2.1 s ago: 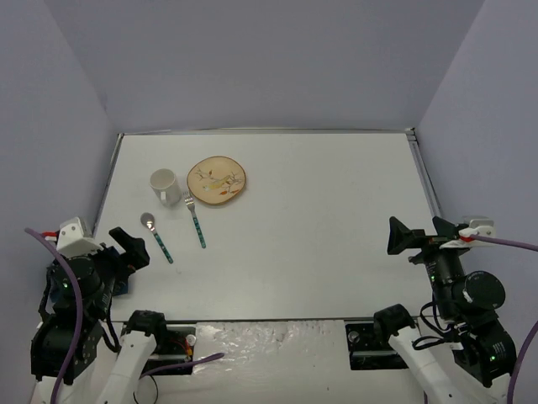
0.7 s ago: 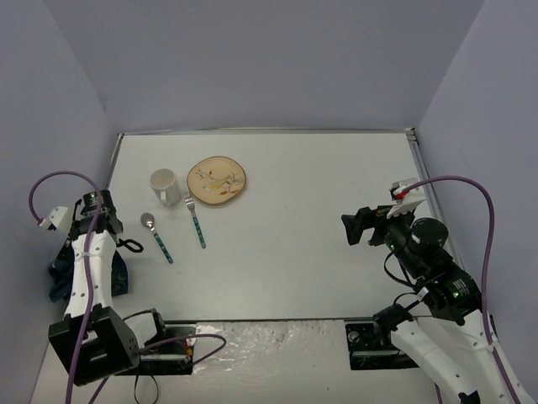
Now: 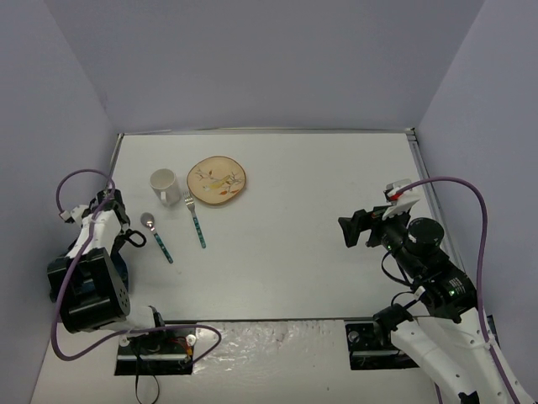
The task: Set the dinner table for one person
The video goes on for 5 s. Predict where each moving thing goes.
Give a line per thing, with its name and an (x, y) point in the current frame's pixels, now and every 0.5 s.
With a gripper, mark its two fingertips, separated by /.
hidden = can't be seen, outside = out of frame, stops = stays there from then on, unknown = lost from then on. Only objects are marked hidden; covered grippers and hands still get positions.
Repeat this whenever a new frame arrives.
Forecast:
dark blue cloth placemat: (87, 273) (90, 271) (83, 252) (116, 190) (239, 167) (283, 177) (291, 189) (291, 189) (291, 189) (292, 191) (291, 194)
robot's left gripper: (98, 270)/(115, 248) (109, 269)/(114, 263) (104, 258)/(104, 258) (130, 188)/(130, 188) (262, 183)/(262, 183) (276, 197)/(297, 195) (239, 212)/(265, 209) (228, 222)/(251, 216) (233, 222)/(253, 218) (244, 219)/(245, 219) (244, 222)/(244, 222)
robot's right gripper: (339, 219)/(370, 209) (339, 222)/(369, 211) (340, 222)/(370, 211) (341, 217)/(371, 206) (341, 209)/(371, 203) (338, 210)/(369, 208) (326, 214)/(356, 217) (323, 218)/(352, 223) (325, 221)/(354, 225) (323, 229)/(350, 234) (322, 239)/(347, 247)

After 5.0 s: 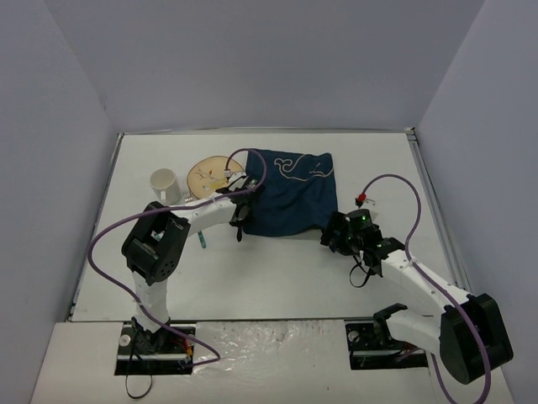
dark blue cloth placemat: (291, 194) (292, 193) (298, 176) (307, 153) (305, 185) (316, 235) (318, 238) (321, 233) (336, 201) (341, 185) (340, 184)
robot's left gripper: (244, 222)/(244, 222) (246, 219)/(246, 219) (248, 192)/(248, 192) (252, 117)/(252, 117) (253, 197)/(253, 197) (237, 249)/(250, 247) (243, 235)/(267, 233) (270, 233)/(285, 232) (285, 201)/(301, 198) (288, 182)/(303, 179) (287, 178)/(305, 174)
robot's right gripper: (323, 238)/(347, 246) (324, 239)/(338, 244) (336, 241)/(336, 241) (391, 146)/(391, 146) (397, 192)/(398, 192) (365, 207)/(393, 218) (340, 228)/(368, 237) (341, 231)/(366, 243) (358, 194)/(379, 208) (364, 177)/(384, 193) (366, 181)/(387, 196)

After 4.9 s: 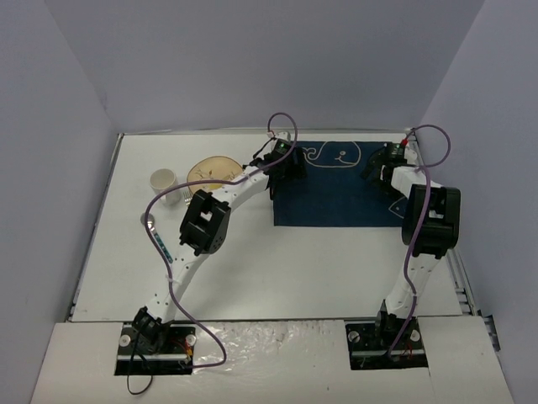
tan plate with bird pattern: (216, 180) (216, 180) (216, 180) (216, 180) (216, 180) (216, 180) (216, 180) (216, 180) (216, 180) (220, 176) (231, 184)
robot's left gripper: (287, 178)/(305, 174) (272, 171)/(296, 167) (225, 187)/(254, 184) (188, 226)/(219, 221) (183, 227)/(215, 222) (185, 229)/(216, 223) (203, 223)/(225, 205) (208, 219)/(222, 197) (217, 207)/(222, 191) (219, 199)/(219, 199) (219, 203)/(219, 203)
robot's right gripper: (365, 180)/(386, 194) (349, 173)/(375, 179) (327, 185)/(352, 186) (326, 186)/(351, 186) (333, 183)/(358, 184) (335, 180)/(360, 181) (346, 142)/(373, 148) (316, 178)/(339, 179) (307, 184)/(329, 183) (306, 185)/(329, 182) (304, 189)/(328, 184)

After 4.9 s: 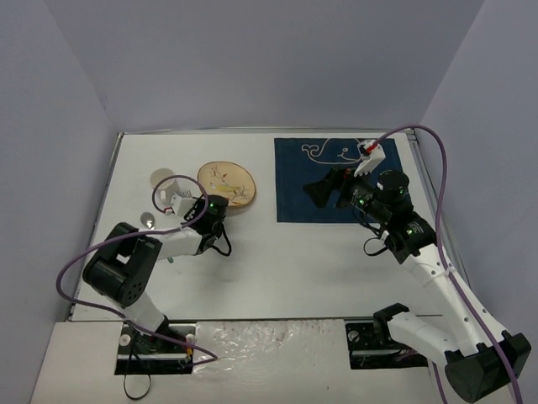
tan plate with bird pattern: (226, 184) (253, 180) (316, 162) (333, 168) (338, 169) (338, 173) stops
robot's left gripper: (218, 202)/(218, 202) (235, 194)/(235, 194) (295, 171)/(295, 171) (317, 178)/(317, 178) (320, 174)/(320, 174) (320, 177)/(320, 177) (320, 180)/(321, 179) (307, 180)/(321, 163) (196, 142)/(225, 138) (134, 164)/(157, 165) (152, 170)/(164, 172)
robot's right gripper: (304, 188)/(328, 183) (306, 190)/(329, 184) (311, 180)/(336, 174) (312, 181)/(338, 176) (312, 181)/(338, 176) (312, 181)/(338, 177) (312, 182)/(338, 178) (319, 186)/(345, 181) (313, 193)/(340, 185) (304, 198)/(328, 189) (300, 197)/(324, 189)

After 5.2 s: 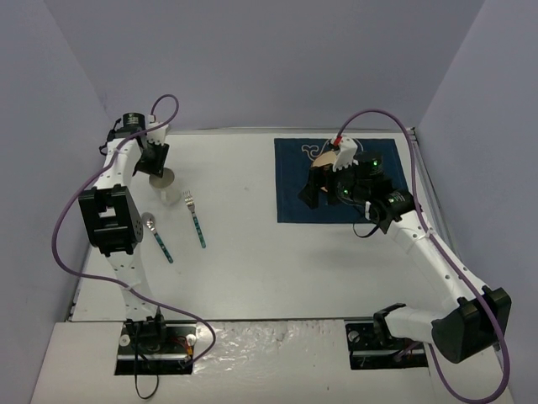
white mug: (166, 187) (171, 181) (200, 162) (226, 166) (235, 169) (239, 171) (258, 178) (317, 161) (380, 139) (388, 137) (386, 141)
robot's left gripper: (156, 174)/(163, 176) (161, 173)/(161, 173) (187, 156)/(187, 156) (216, 159)/(216, 159) (224, 162)/(225, 162) (227, 163)/(227, 163) (211, 166)/(235, 165) (173, 204)/(204, 201) (181, 217)/(211, 218) (184, 223)/(213, 222) (185, 229)/(213, 226)
robot's right gripper: (299, 196)/(323, 188) (297, 197)/(321, 187) (257, 197)/(279, 180) (240, 193)/(257, 177) (241, 186)/(252, 175) (247, 180)/(249, 179) (265, 198)/(267, 197) (331, 167)/(334, 166) (384, 144)/(386, 144) stops

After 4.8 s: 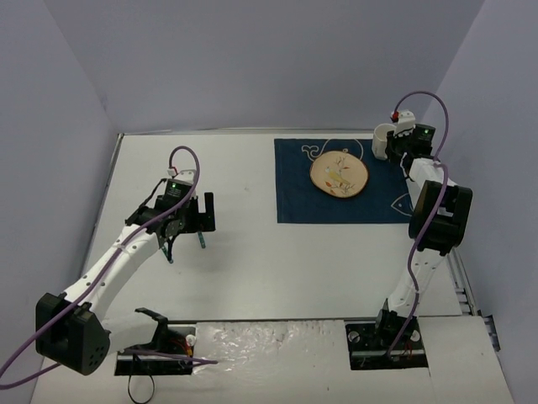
fork with teal handle: (195, 220) (195, 220) (195, 220) (195, 220) (195, 220) (204, 213) (236, 188) (274, 180) (286, 182) (291, 186) (293, 187)
robot's left gripper: (184, 225)/(213, 223) (186, 229)/(214, 226) (188, 230)/(216, 226) (183, 231)/(211, 223) (187, 238)/(210, 229) (197, 223)/(200, 221) (223, 200)/(224, 200) (282, 179)/(283, 178) (288, 186)/(289, 186) (293, 190)/(293, 190) (295, 188)/(296, 188)
robot's right gripper: (387, 149)/(389, 149) (388, 147)/(390, 147) (387, 147)/(397, 144) (384, 143)/(411, 141) (356, 139)/(385, 143) (352, 148)/(382, 152) (352, 151)/(382, 154) (354, 160)/(384, 163) (352, 169)/(383, 170) (351, 172)/(382, 173) (351, 174)/(381, 175)

